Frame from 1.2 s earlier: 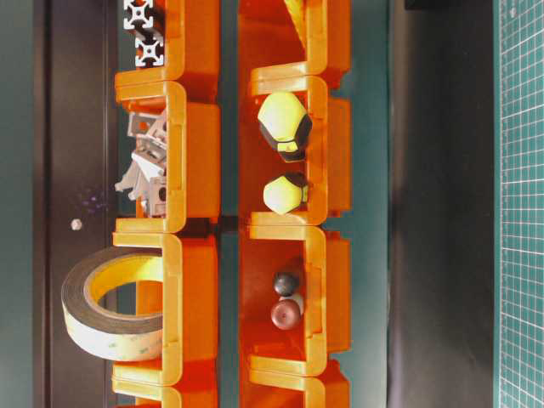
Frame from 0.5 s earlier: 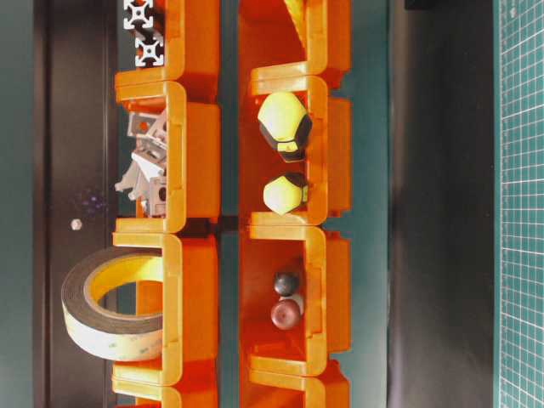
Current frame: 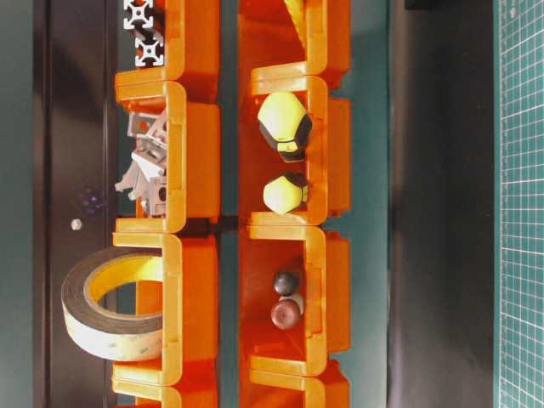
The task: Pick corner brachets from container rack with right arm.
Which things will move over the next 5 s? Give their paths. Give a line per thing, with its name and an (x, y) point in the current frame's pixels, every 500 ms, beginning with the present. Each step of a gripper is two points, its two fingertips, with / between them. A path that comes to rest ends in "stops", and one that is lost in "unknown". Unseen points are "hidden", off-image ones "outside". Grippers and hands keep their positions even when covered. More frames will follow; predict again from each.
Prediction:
silver corner bracket: (134, 178) (134, 178) (134, 178) (135, 179) (107, 178) (59, 175) (24, 171) (40, 93) (132, 18) (270, 47) (398, 127)
black robot gripper: outside (58, 120)/(60, 114) (92, 162)/(96, 155) (127, 174)/(132, 166) (111, 173)/(115, 166) (63, 173)/(67, 165) (28, 170)/(33, 163) (42, 87)/(47, 77) outside outside outside

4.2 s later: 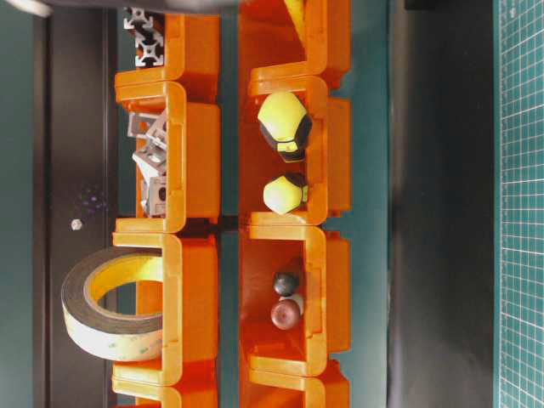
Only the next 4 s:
silver corner bracket: (197, 2) (325, 81) (453, 161) (530, 209) hidden hidden hidden hidden hidden
black robot gripper: outside outside outside (520, 236)/(542, 184) (431, 190)/(461, 128) (278, 110)/(327, 41) outside outside outside

